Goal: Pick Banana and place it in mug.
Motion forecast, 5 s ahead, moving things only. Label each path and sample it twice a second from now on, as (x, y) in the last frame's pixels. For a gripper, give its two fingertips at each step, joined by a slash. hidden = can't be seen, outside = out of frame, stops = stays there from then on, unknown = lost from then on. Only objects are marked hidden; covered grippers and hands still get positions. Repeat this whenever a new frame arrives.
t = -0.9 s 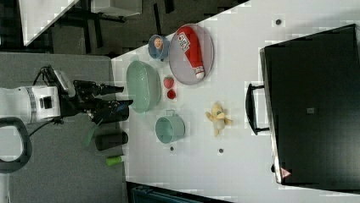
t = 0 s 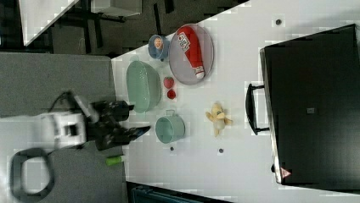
yellow peeled toy banana: (218, 119) (218, 119) (218, 120) (217, 121) (208, 122) (186, 114) (162, 107) (130, 118) (129, 128) (146, 136) (149, 132)
black two-finger robot gripper: (134, 107)/(150, 127) (174, 106)/(192, 118) (202, 113)/(214, 120) (222, 119)/(229, 122) (214, 119)/(220, 122) (190, 112)/(196, 113) (165, 105)/(170, 105) (133, 118)/(138, 117) (133, 128)/(137, 127) (149, 135)/(153, 137) (145, 129)/(156, 134)

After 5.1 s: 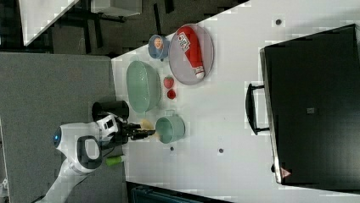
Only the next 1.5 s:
yellow peeled toy banana: (148, 130) (158, 131) (168, 132) (169, 132)
black two-finger robot gripper: (142, 126)/(156, 132) (129, 118)/(143, 128) (116, 109)/(130, 125) (108, 107)/(124, 136)

